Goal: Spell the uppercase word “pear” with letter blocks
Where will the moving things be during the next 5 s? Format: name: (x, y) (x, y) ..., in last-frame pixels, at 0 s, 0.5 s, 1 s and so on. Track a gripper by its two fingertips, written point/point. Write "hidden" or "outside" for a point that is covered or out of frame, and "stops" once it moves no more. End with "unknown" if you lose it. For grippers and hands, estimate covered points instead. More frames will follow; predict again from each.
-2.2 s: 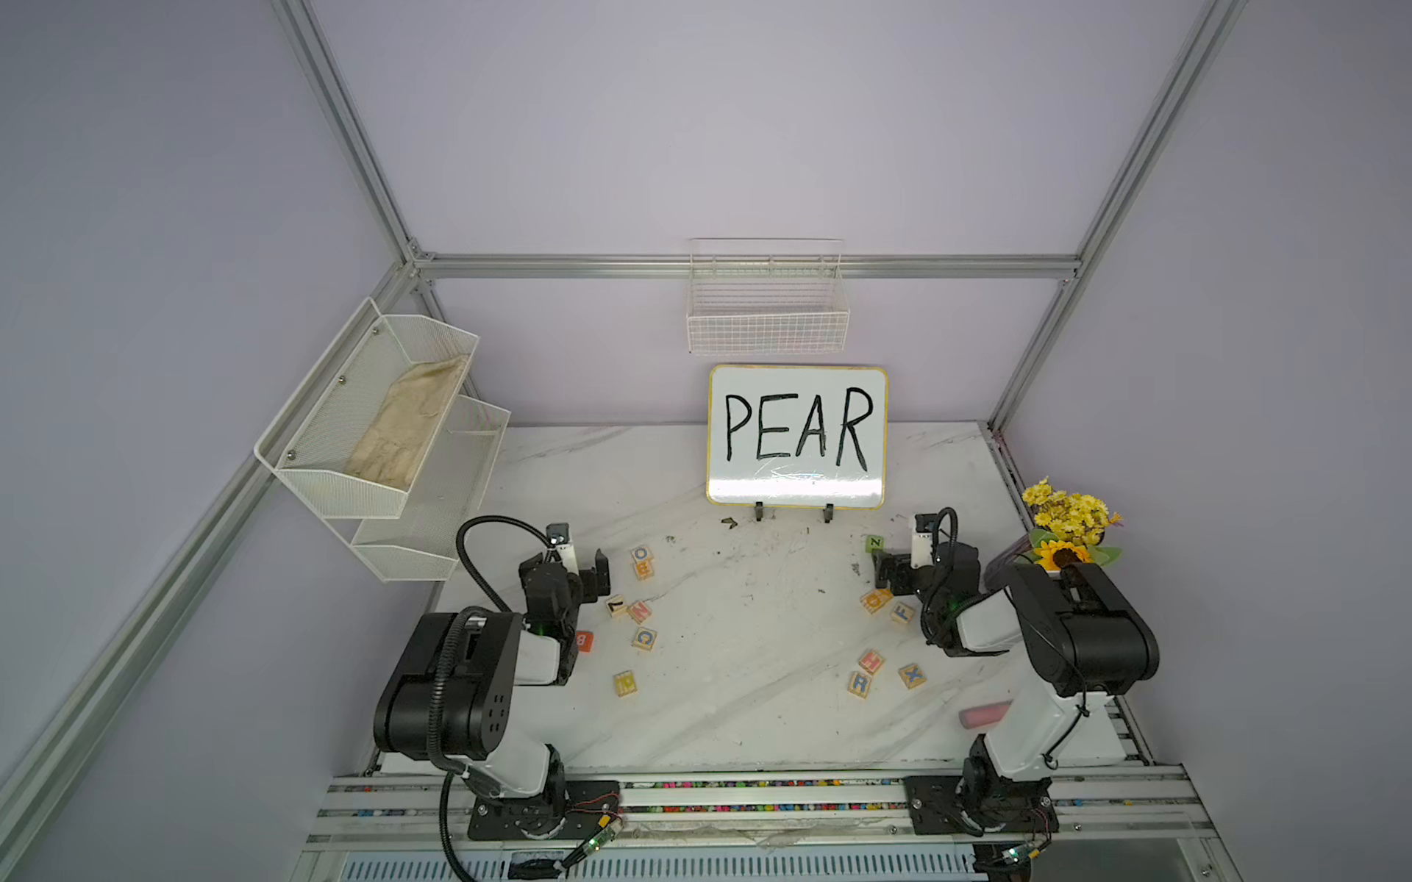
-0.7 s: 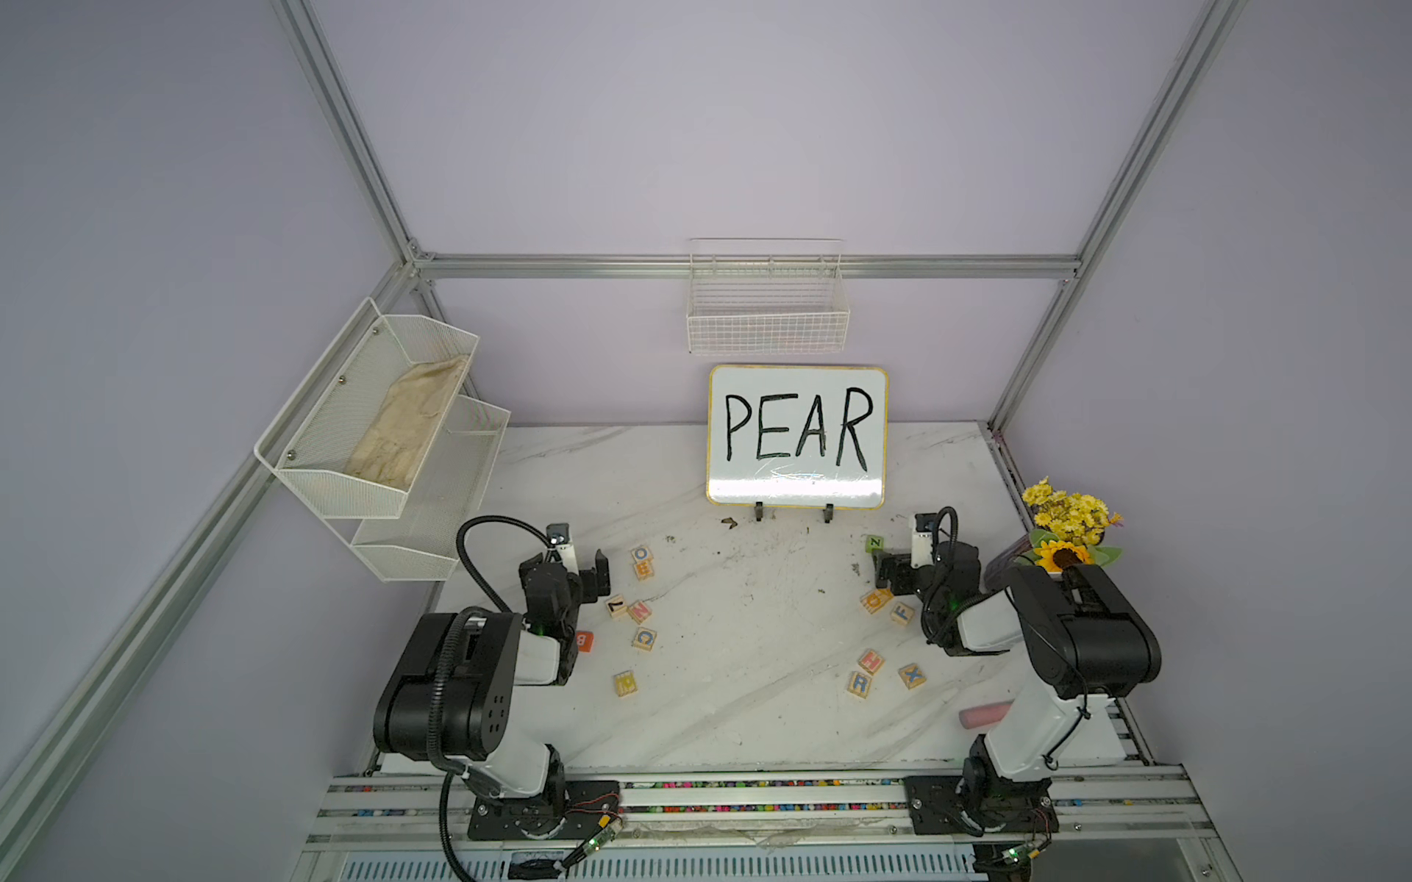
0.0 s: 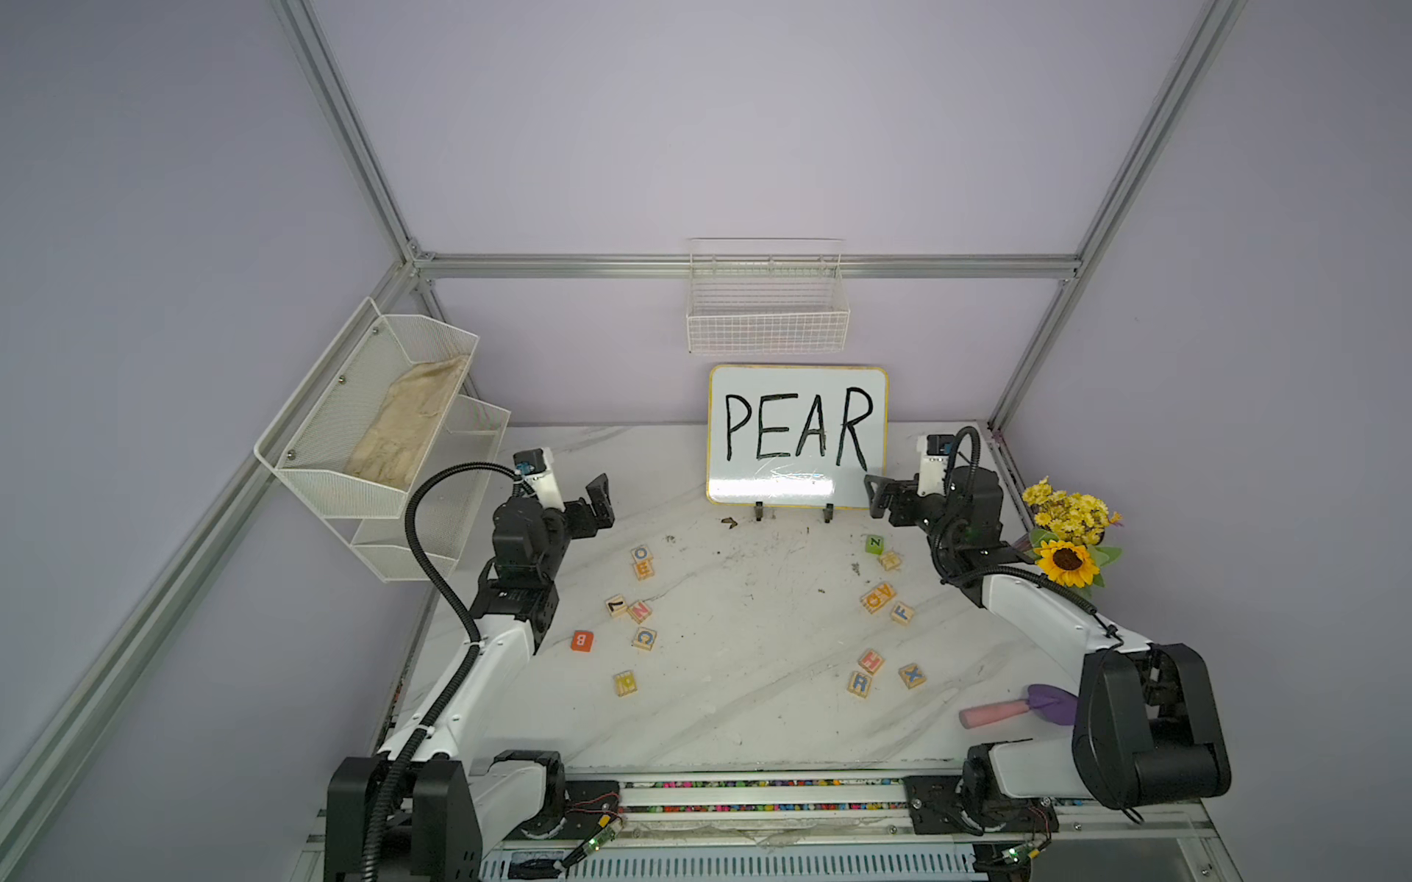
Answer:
robot's left gripper: (550, 485)/(606, 478) (666, 529)/(705, 512) (644, 557)/(688, 532) (600, 618)/(656, 594) (586, 693)/(643, 664) (597, 700)/(644, 671) (605, 695)/(642, 671) (609, 698)/(643, 676) stops
robot's right gripper: (865, 480)/(912, 477) (781, 548)/(820, 556) (774, 538)/(812, 547) (794, 520)/(840, 529) (797, 536)/(843, 545) (802, 543)/(848, 554) (805, 542)/(851, 554) (781, 552)/(823, 554) (692, 651)/(723, 617) (665, 685)/(690, 639) (655, 701)/(678, 649)

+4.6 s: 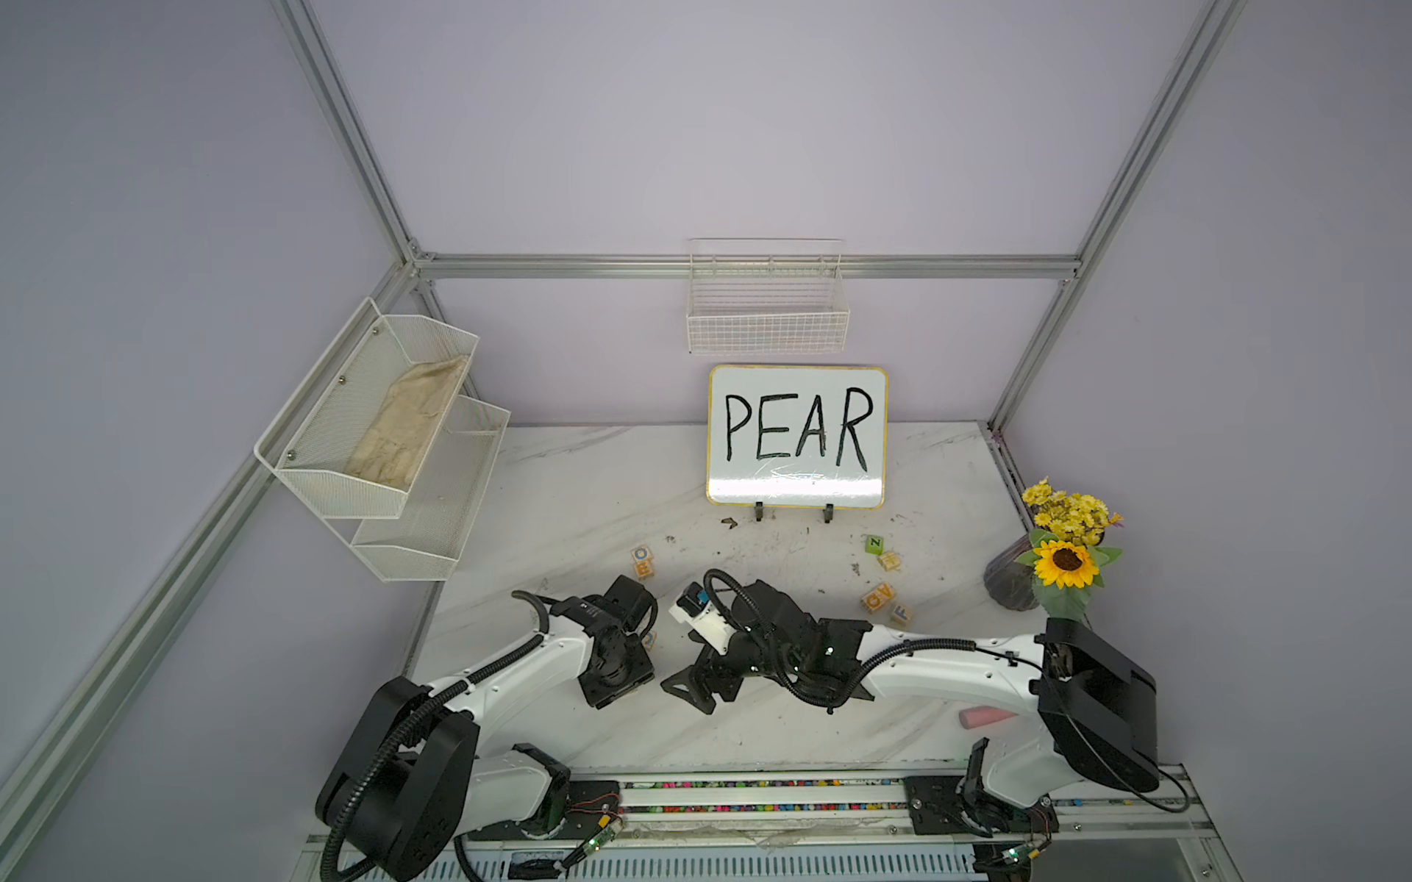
yellow letter P block: hidden hidden hidden hidden hidden hidden (633, 677) (664, 645) (693, 615) hidden hidden
robot's left gripper: (615, 697)/(642, 681) (615, 697)/(638, 684) (616, 697)/(638, 683) (618, 697)/(640, 684) (618, 696)/(639, 685) (620, 695)/(636, 687) (629, 692)/(644, 681) (663, 652)/(674, 638) (697, 620)/(707, 608) (713, 613)/(722, 601) (723, 612)/(731, 599)
robot's right gripper: (663, 688)/(688, 640) (655, 700)/(678, 648) (660, 710)/(683, 655) (658, 747)/(679, 688) (651, 753)/(674, 693) (650, 745)/(676, 688) (656, 721)/(688, 666) (692, 686)/(730, 636) (751, 615)/(802, 579) (776, 611)/(830, 578) (788, 610)/(843, 578)

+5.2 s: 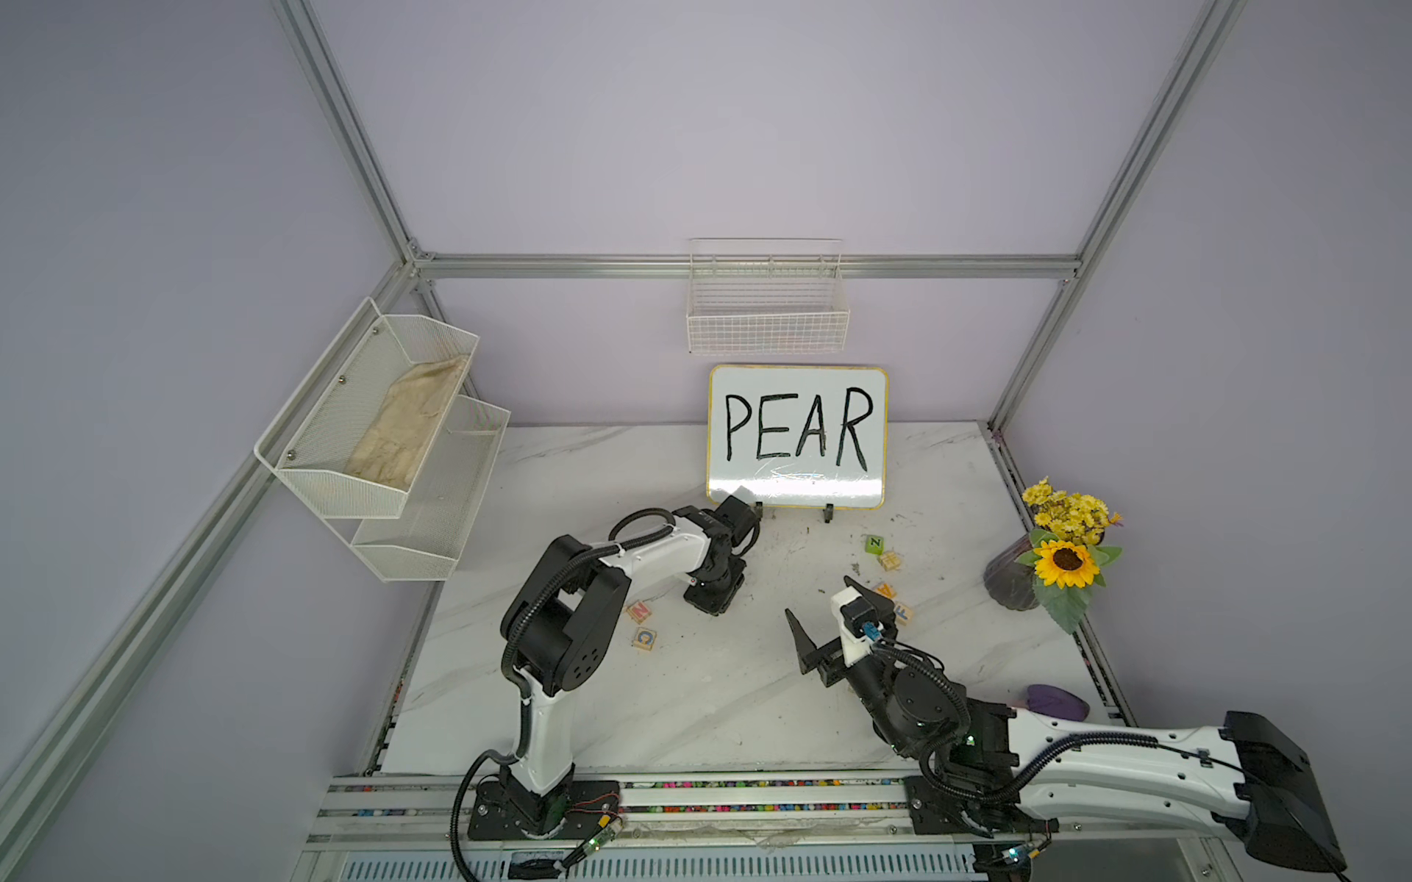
robot's left gripper: (722, 609)/(729, 597) (724, 603)/(730, 589) (727, 597)/(733, 583) (730, 595)/(734, 581) (729, 600)/(732, 586) (729, 601)/(732, 587) (727, 603)/(732, 583) (725, 606)/(733, 579) (716, 615)/(737, 574) (702, 567)/(745, 535) (677, 517)/(735, 515)
robot's right gripper: (787, 610)/(842, 579) (787, 610)/(842, 579) (787, 609)/(842, 578) (786, 610)/(840, 579) (761, 636)/(807, 594) (768, 618)/(813, 582) (768, 617)/(813, 581) (769, 616)/(814, 580) (773, 610)/(819, 578) (793, 576)/(846, 559) (812, 549)/(867, 556)

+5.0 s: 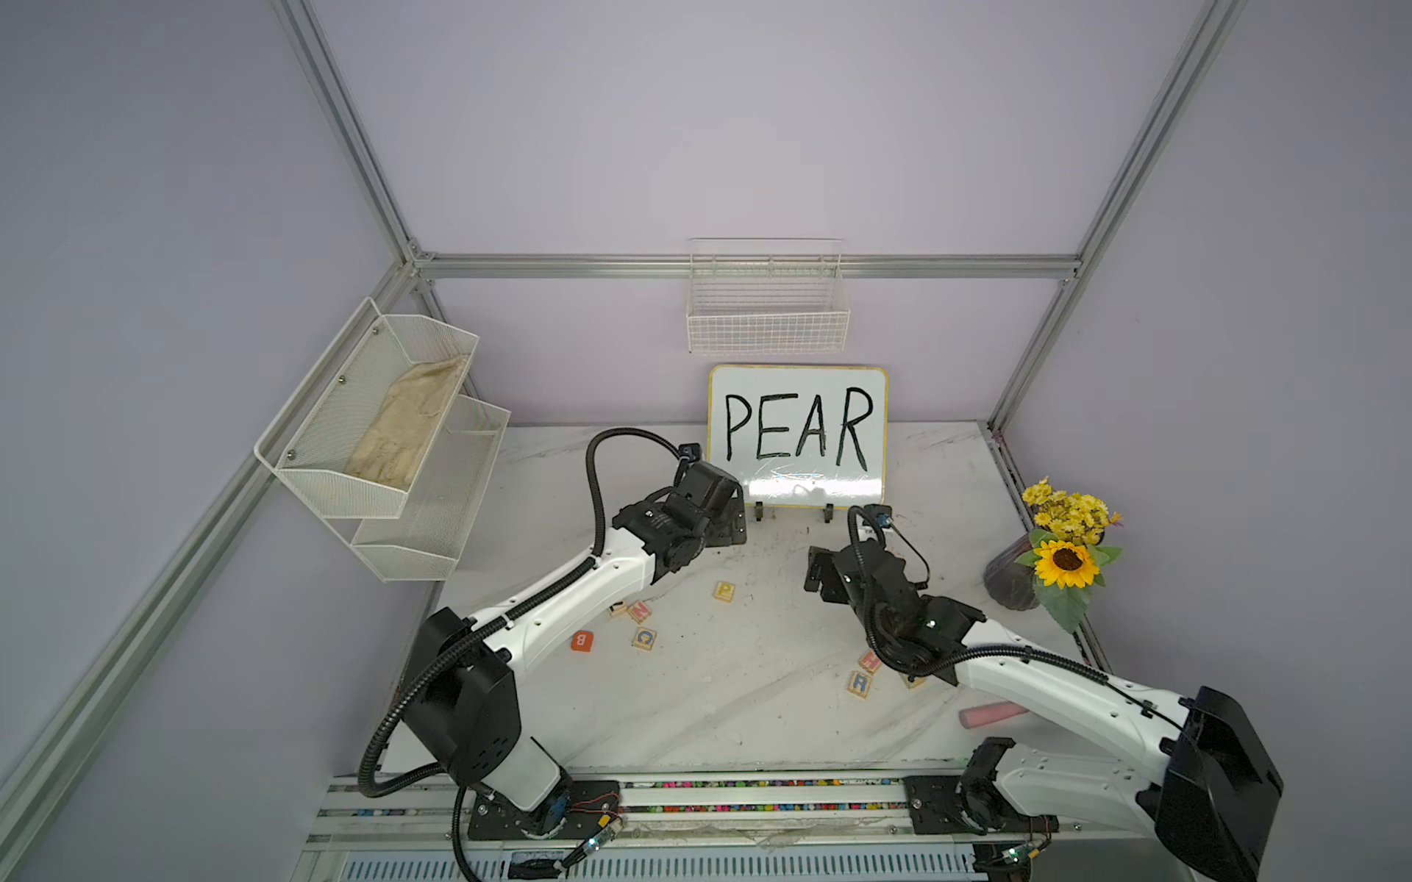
robot's left gripper: (677, 517)/(735, 515) (695, 536)/(749, 544) (694, 536)/(748, 544) (616, 554)/(669, 538) (533, 581)/(581, 541) (550, 606)/(591, 564) (568, 611)/(594, 566) stops
robot's right gripper: (812, 549)/(867, 556) (865, 564)/(915, 589) (876, 560)/(922, 588) (786, 539)/(832, 546) (664, 551)/(703, 537) (624, 585)/(656, 564) (624, 587)/(654, 568) (625, 581)/(651, 565) (632, 577)/(652, 565) stops

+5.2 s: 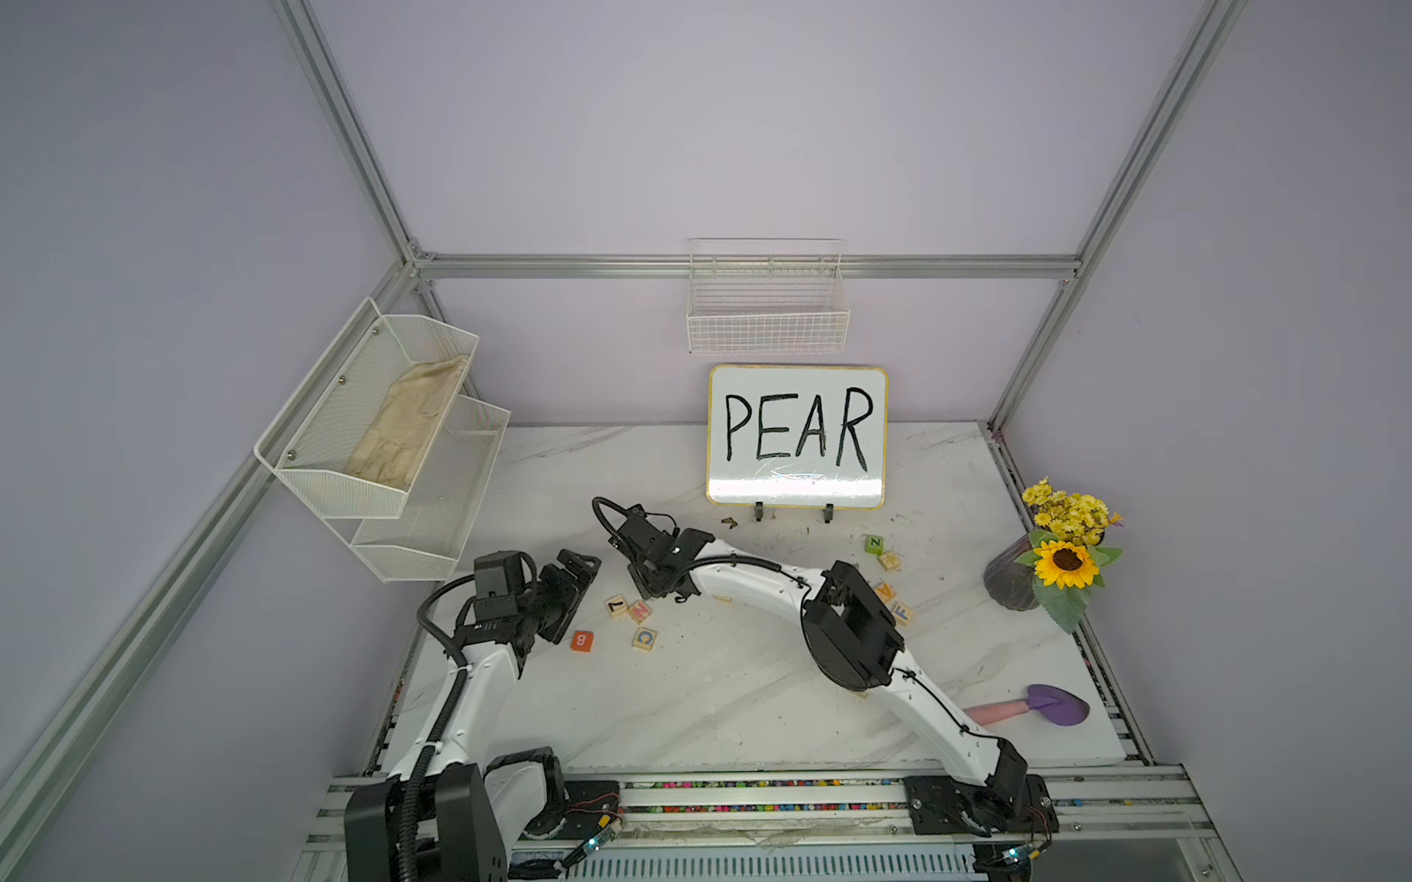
robot's left gripper: (575, 606)/(598, 561) (606, 602)/(633, 563) (629, 591)/(663, 560) stops
robot's right gripper: (647, 571)/(662, 564) (685, 540)/(702, 536) (739, 572)/(756, 574) (745, 586)/(762, 590) (744, 594)/(761, 598) (740, 593)/(755, 597) stops

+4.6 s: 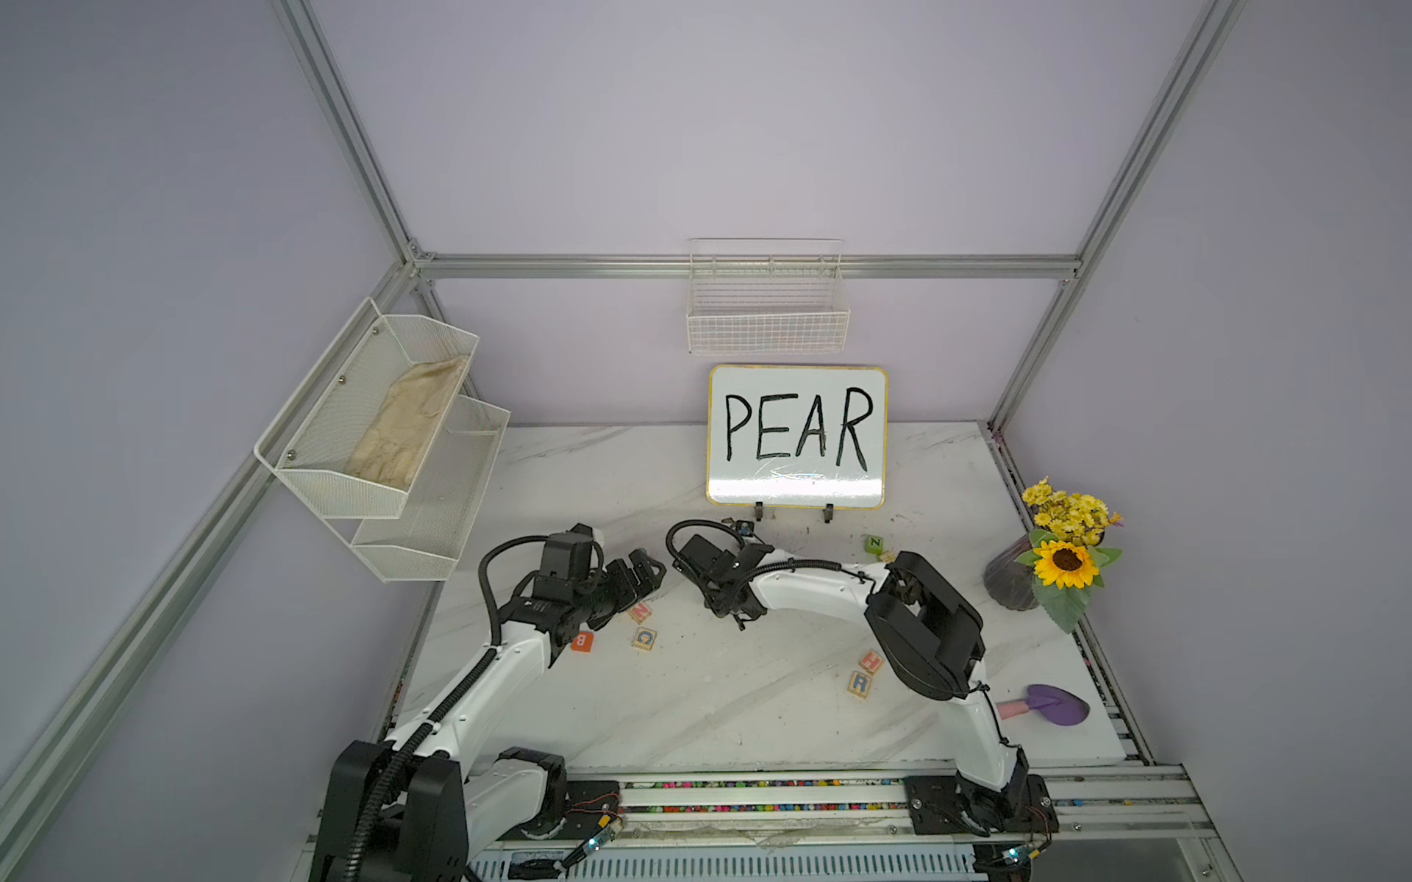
robot's right gripper: (730, 590)/(746, 592) (730, 591)/(747, 593) (730, 594)/(751, 597) (731, 596)/(754, 598) (727, 598)/(752, 600) (727, 573)/(758, 576) (761, 582)/(796, 585) (759, 590)/(793, 592) stops

